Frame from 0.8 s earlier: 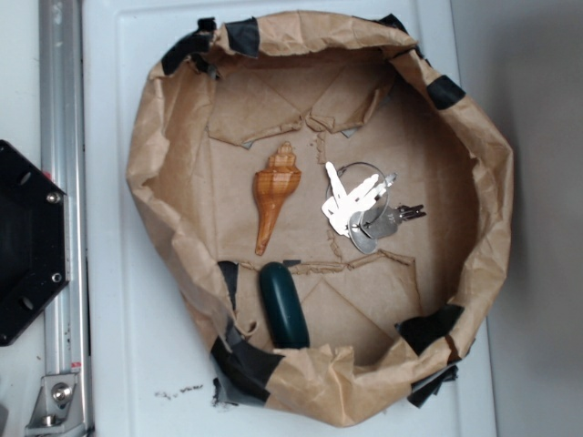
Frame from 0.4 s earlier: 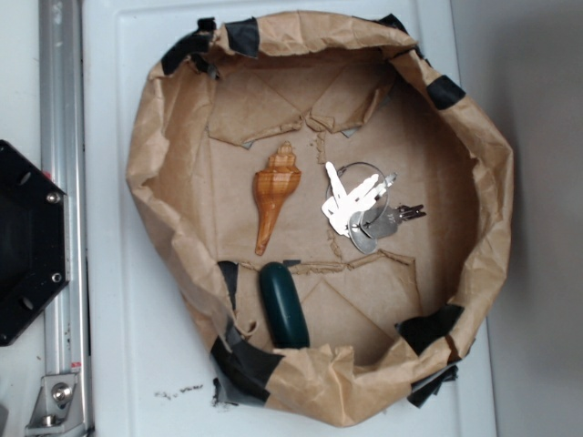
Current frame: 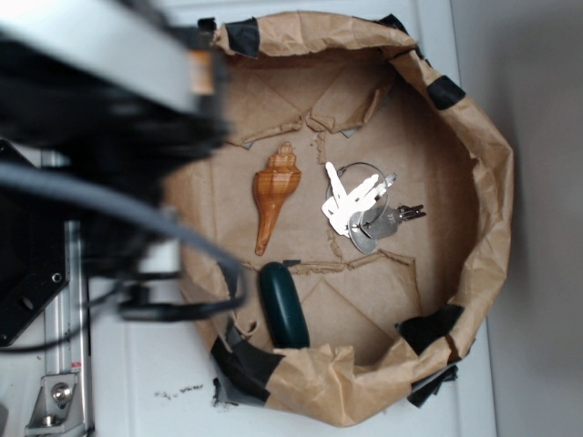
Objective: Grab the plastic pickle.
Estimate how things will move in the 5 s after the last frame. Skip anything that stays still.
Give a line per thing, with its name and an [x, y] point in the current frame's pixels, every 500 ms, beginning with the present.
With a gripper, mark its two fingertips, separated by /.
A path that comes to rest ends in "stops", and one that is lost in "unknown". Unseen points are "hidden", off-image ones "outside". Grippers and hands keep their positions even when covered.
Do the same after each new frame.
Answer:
green plastic pickle: [284, 309] [284, 309] [284, 309] [284, 309] [281, 313] [297, 312] [360, 302] [375, 310] hidden hidden hidden
robot's right gripper: [173, 112]/[174, 244] [352, 183]/[310, 279] [310, 221]/[248, 285] [313, 203]/[257, 273] [343, 217]/[289, 284] [327, 279]/[254, 314] [311, 303]/[231, 334] [342, 295]/[272, 347] [393, 296]/[333, 362] [415, 302]/[362, 359] [382, 286]/[354, 332]

